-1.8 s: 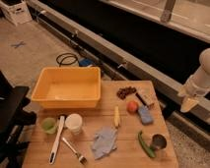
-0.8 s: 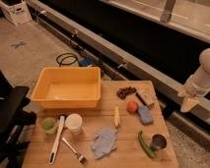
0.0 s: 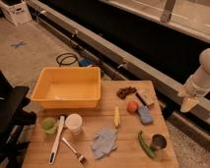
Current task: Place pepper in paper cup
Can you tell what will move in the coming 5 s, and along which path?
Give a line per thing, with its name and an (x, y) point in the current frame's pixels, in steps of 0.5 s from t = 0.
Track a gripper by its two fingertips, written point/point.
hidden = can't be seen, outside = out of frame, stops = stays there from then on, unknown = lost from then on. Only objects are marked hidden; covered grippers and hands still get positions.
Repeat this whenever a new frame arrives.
robot's right gripper: (182, 112)/(178, 96) (182, 113)/(178, 96) (169, 121)/(159, 104) (161, 130)/(144, 117) (160, 131)/(143, 118) (150, 135)/(130, 128) (146, 138)/(126, 135) (145, 140)/(125, 137) (145, 139)/(125, 137) (148, 137)/(128, 136) (148, 138)/(129, 137)

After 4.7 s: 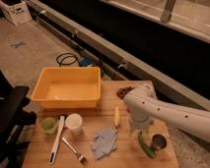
green chili pepper: (145, 145) (145, 145) (145, 145) (145, 145) (142, 144) (139, 139) (128, 120) (116, 101) (103, 95) (103, 95) (101, 95)
robot's right gripper: (148, 138)/(128, 136) (148, 138)/(129, 137) (147, 140)/(128, 138) (144, 141)/(131, 141) (139, 141)/(137, 141) (138, 132)/(137, 132) (134, 111)/(132, 111) (117, 94)/(116, 94) (103, 90)/(102, 90) (104, 90)/(102, 90) (101, 89)/(100, 89)

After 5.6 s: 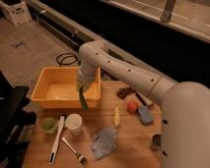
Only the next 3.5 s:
green chili pepper: (82, 99) (74, 107) (74, 110) (72, 111) (69, 114) (70, 117) (72, 120) (72, 121)
robot's right gripper: (82, 92)/(81, 92) (72, 99)/(70, 99) (71, 103)/(70, 103) (69, 103)/(68, 103) (64, 106)/(63, 106) (67, 109)/(63, 110) (75, 110)/(58, 113) (77, 111)/(59, 114)

